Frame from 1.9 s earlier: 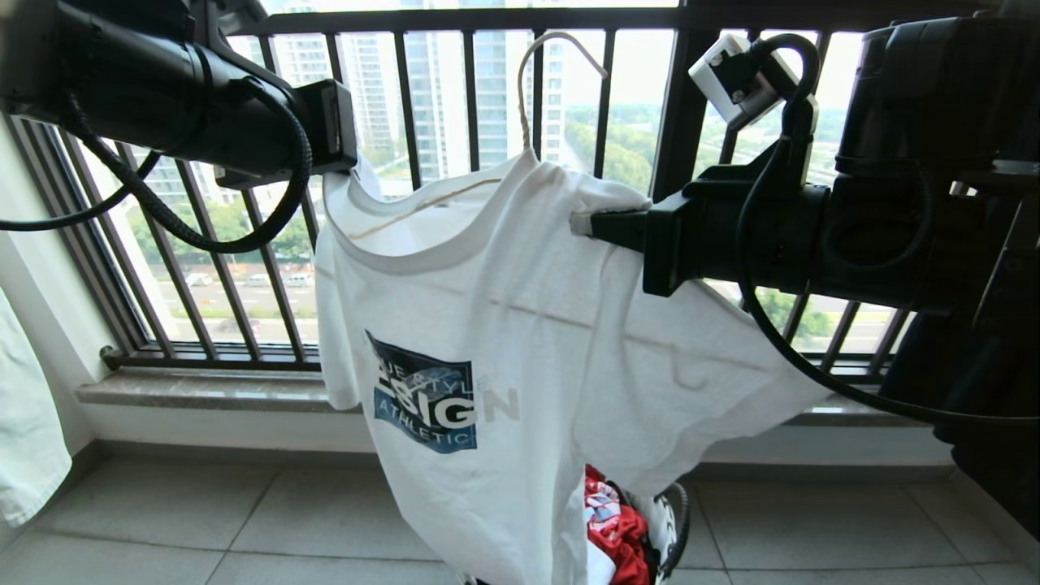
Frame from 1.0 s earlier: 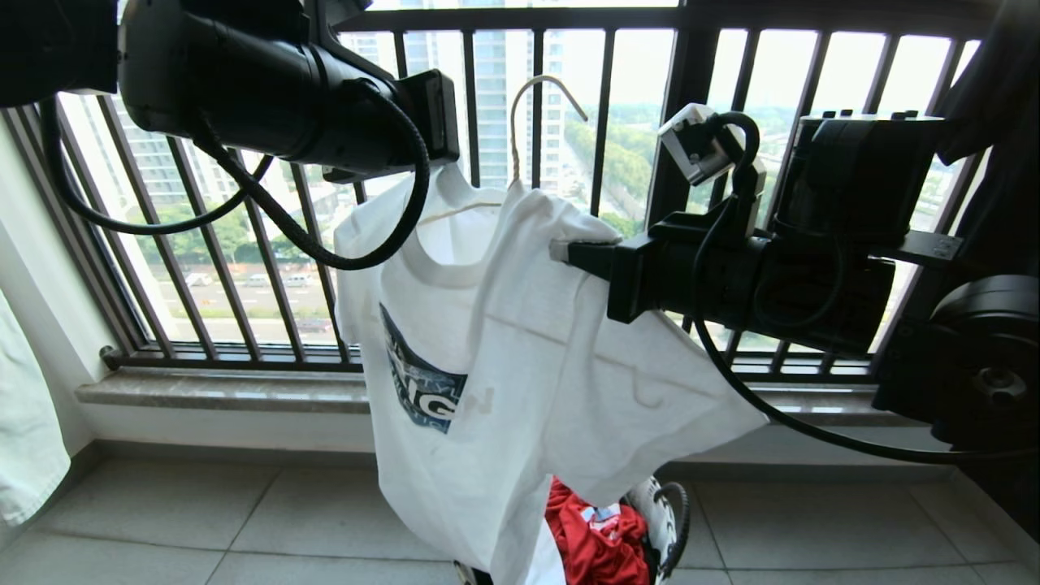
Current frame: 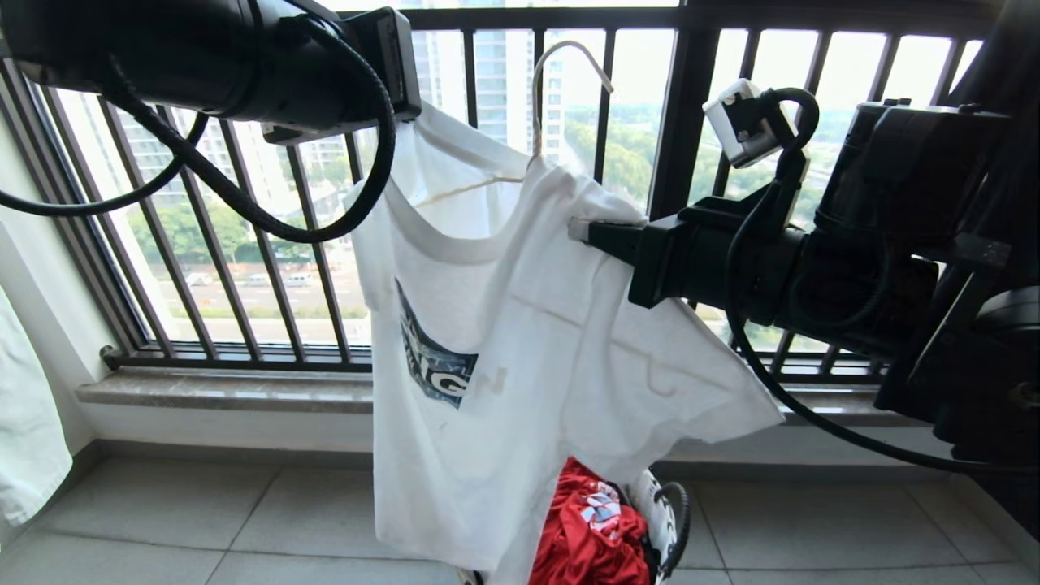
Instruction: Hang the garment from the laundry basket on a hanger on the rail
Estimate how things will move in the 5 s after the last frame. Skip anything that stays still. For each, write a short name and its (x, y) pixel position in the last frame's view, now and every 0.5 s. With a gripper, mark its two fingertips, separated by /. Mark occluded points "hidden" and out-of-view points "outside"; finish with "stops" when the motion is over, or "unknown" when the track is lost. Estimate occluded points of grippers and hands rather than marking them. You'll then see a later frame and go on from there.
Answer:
white printed T-shirt: (530, 341) (522, 339) (528, 335) (516, 348) (520, 343) (523, 356) (523, 366) (528, 365) (544, 355) (547, 350) (544, 358)
cream wire hanger: (540, 242) (548, 233) (554, 213) (532, 231) (525, 221) (513, 234) (503, 243) (507, 243) (524, 239) (535, 235) (530, 245)
robot's left gripper: (414, 111)/(418, 110) (351, 106)/(355, 106) (363, 113)/(367, 114) (355, 99)/(359, 99) (373, 111)/(377, 111) (412, 124)/(415, 124) (436, 134)/(439, 133) (447, 148)/(450, 148) (492, 141)/(495, 140) (505, 145)/(509, 144) (532, 156)/(537, 155)
robot's right gripper: (583, 224)/(587, 223) (598, 219)/(602, 218) (598, 196)/(602, 196) (568, 221)/(571, 221) (564, 202)/(568, 202) (554, 200)/(559, 201) (516, 232)/(520, 233) (523, 220)/(527, 222) (551, 211)/(554, 213) (557, 209)/(559, 211) (547, 220)/(549, 222)

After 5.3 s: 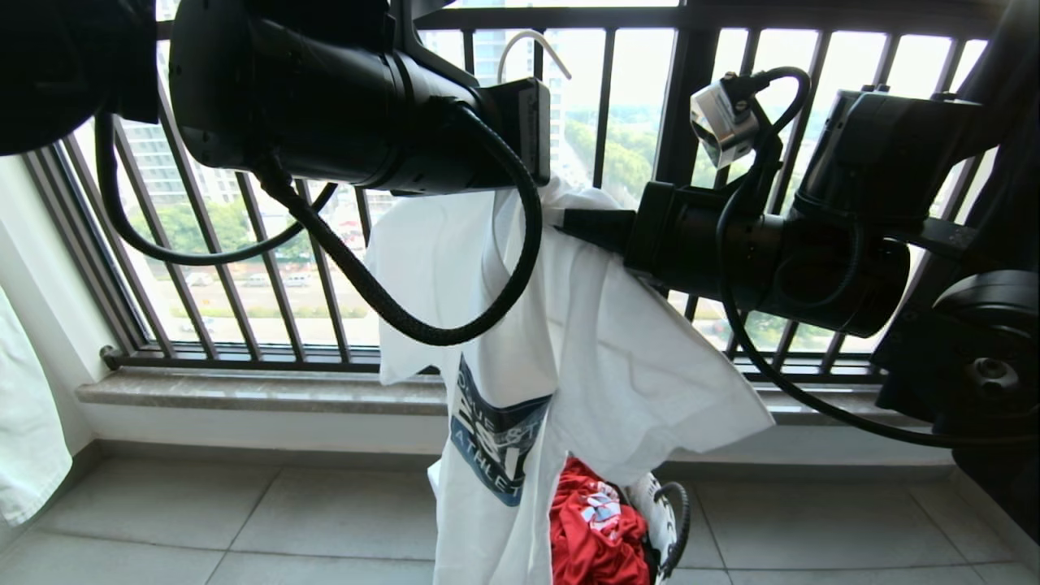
white printed T-shirt: (546, 359) (545, 352) (546, 347) (547, 345) (543, 354) (541, 375) (541, 390) stops
cream wire hanger: (530, 244) (531, 236) (533, 224) (533, 220) (523, 237) (512, 266) stops
robot's left gripper: (535, 163)/(539, 162) (491, 171)/(553, 167) (447, 178)/(545, 174) (374, 165)/(493, 154) (319, 188)/(373, 188) (347, 233)/(350, 234) (357, 245)/(385, 274) (291, 212)/(334, 259) (241, 249)/(266, 330) (248, 226)/(270, 314) (285, 232)/(303, 313)
robot's right gripper: (548, 216)/(551, 218) (552, 210)/(554, 212) (557, 200)/(559, 202) (562, 194)/(564, 197) (554, 213)/(555, 215) (560, 240)/(561, 242) (566, 248)/(566, 250) stops

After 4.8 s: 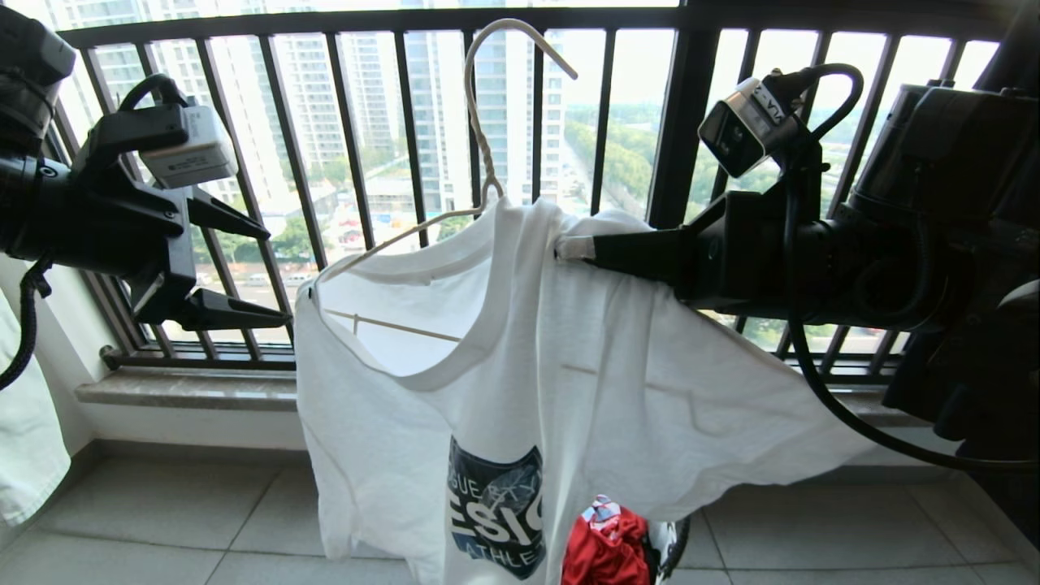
white printed T-shirt: (543, 395) (545, 391) (548, 386) (551, 379) (556, 368) (556, 364) (557, 364) (555, 363) (550, 366) (555, 369) (561, 377)
cream wire hanger: (514, 271) (517, 266) (521, 261) (525, 251) (531, 237) (533, 232) (533, 232) (532, 232) (530, 236) (525, 244) (524, 247)
robot's left gripper: (267, 233)/(288, 316) (308, 236)/(321, 314) (296, 253)/(310, 333) (304, 222)/(343, 287) (270, 209)/(344, 272) (266, 199)/(350, 259) (288, 216)/(336, 251) (313, 234)/(316, 236) (343, 204)/(346, 206) (438, 149)/(442, 151) (482, 159)/(485, 161)
robot's right gripper: (568, 247)/(568, 249) (573, 244)/(572, 246) (576, 234)/(576, 237) (579, 228)/(578, 231) (587, 210)/(586, 213) (591, 204)/(590, 207) (591, 204)/(590, 208) (591, 204)/(590, 207) (585, 211)/(585, 214) stops

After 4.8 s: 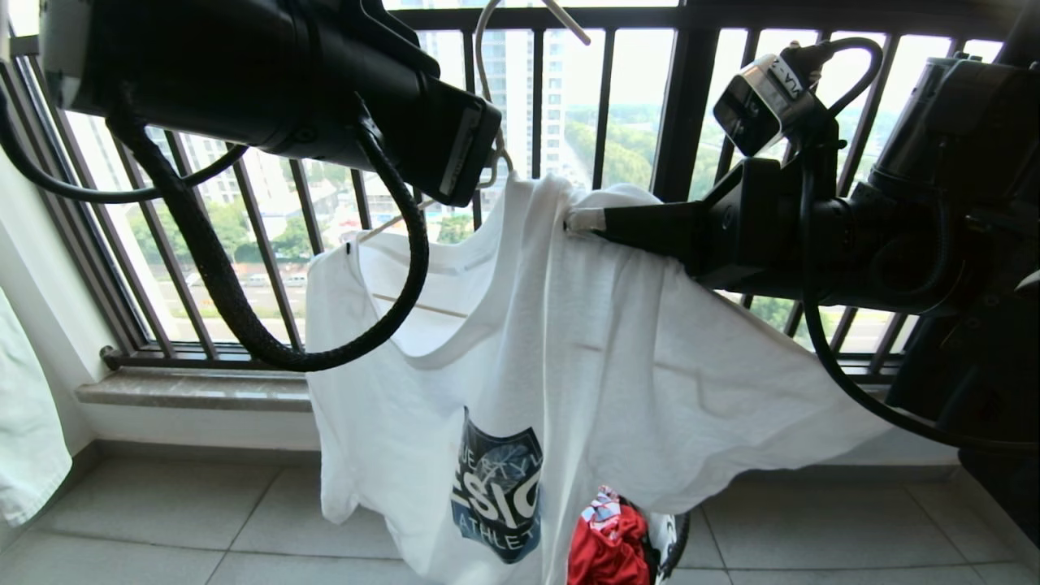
white printed T-shirt: (559, 375) (564, 380) (565, 380) (567, 379) (567, 379) (566, 377) (562, 375) (557, 372) (552, 369) (533, 340) (521, 329)
cream wire hanger: (523, 249) (525, 246) (525, 246) (525, 247) (525, 247) (526, 246) (525, 247) (522, 250) (520, 253) (508, 222) (504, 205)
robot's left gripper: (488, 150)/(491, 152) (414, 198)/(418, 200) (307, 253)/(376, 275) (269, 260)/(372, 280) (263, 274)/(369, 291) (308, 284)/(314, 285) (312, 261)/(316, 261) (385, 203)/(390, 203) (449, 181)/(453, 182) (486, 157)/(491, 157) (447, 116)/(452, 116)
robot's right gripper: (578, 219)/(578, 222) (581, 210)/(580, 213) (581, 209)/(581, 212) (581, 209)/(581, 211) (581, 209)/(581, 211) (582, 208)/(582, 211) (586, 206)/(585, 208) (584, 205)/(584, 208) (574, 219)/(574, 221) (566, 185)/(566, 188) (569, 163)/(567, 167)

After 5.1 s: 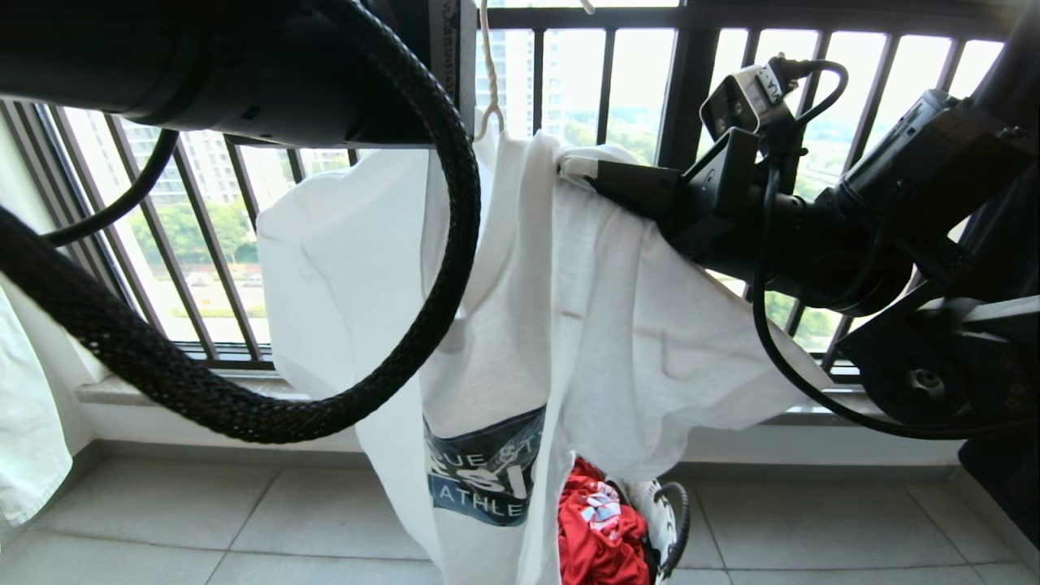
white printed T-shirt: (520, 328) (535, 331) (536, 330) (538, 331) (544, 319) (546, 319) (546, 326) (549, 330) (550, 337) stops
cream wire hanger: (504, 203) (514, 208) (515, 206) (517, 205) (524, 186) (525, 187) (524, 193) (523, 196) (523, 203) stops
robot's left gripper: (443, 114)/(448, 114) (454, 106)/(459, 105) (458, 124)/(463, 124) (439, 124)/(484, 122) (382, 115)/(498, 110) (197, 36)/(279, 26) (227, 190)/(230, 192) (318, 172)/(329, 202) (364, 159)/(381, 235) (385, 171)/(403, 258) (419, 193)/(435, 283)
robot's right gripper: (570, 168)/(569, 172) (580, 174)/(578, 178) (582, 170)/(580, 174) (583, 167)/(581, 172) (596, 144)/(593, 149) (595, 147)/(593, 152) (597, 150)/(594, 155) (599, 153)/(596, 158) (599, 158)/(596, 163) (603, 168)/(600, 172) (612, 159)/(608, 164)

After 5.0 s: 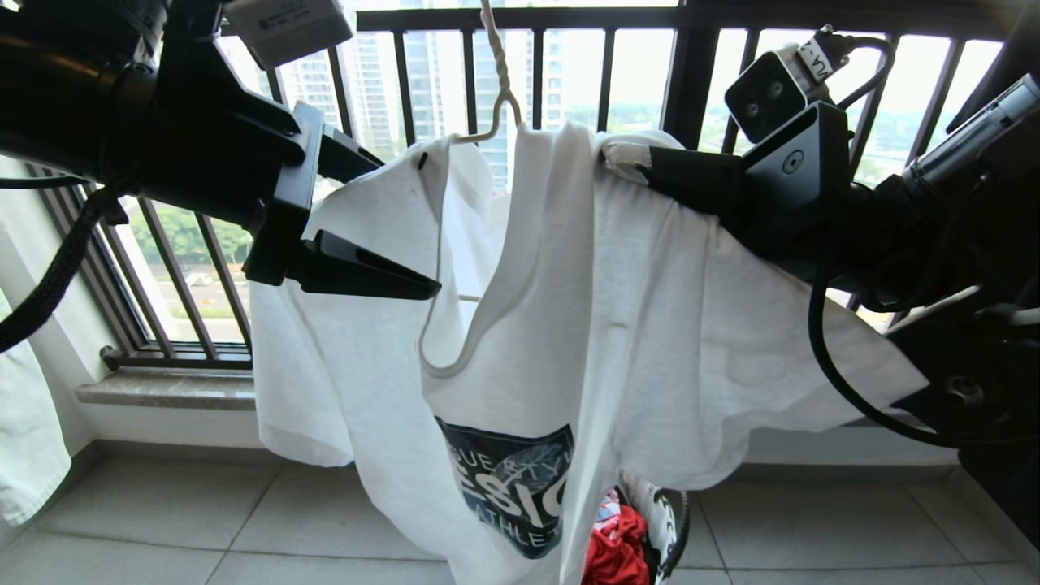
white printed T-shirt: (556, 343) (562, 343) (568, 341) (556, 343) (531, 350) (504, 354) (464, 331) (388, 321) (338, 323) (304, 331) (287, 354)
cream wire hanger: (528, 205) (533, 205) (539, 213) (536, 212) (524, 209) (511, 205) (472, 176) (410, 158) (370, 156) (342, 162) (320, 188)
robot's left gripper: (419, 193)/(435, 283) (440, 204)/(456, 293) (446, 231)/(451, 261) (453, 243)/(454, 250) (451, 238)/(452, 245) (424, 221)/(426, 228) (390, 194)/(392, 200) (337, 184)/(340, 188) (306, 142)/(310, 144) (281, 162)/(285, 164) (271, 187)/(275, 188)
robot's right gripper: (612, 159)/(608, 164) (618, 156)/(614, 161) (627, 150)/(622, 155) (629, 152)/(625, 156) (649, 124)/(604, 178) (687, 90)/(615, 177) (726, 62)/(647, 159) (693, 96)/(658, 146) (657, 153)/(656, 155) (662, 201)/(663, 202) (724, 184)/(726, 184)

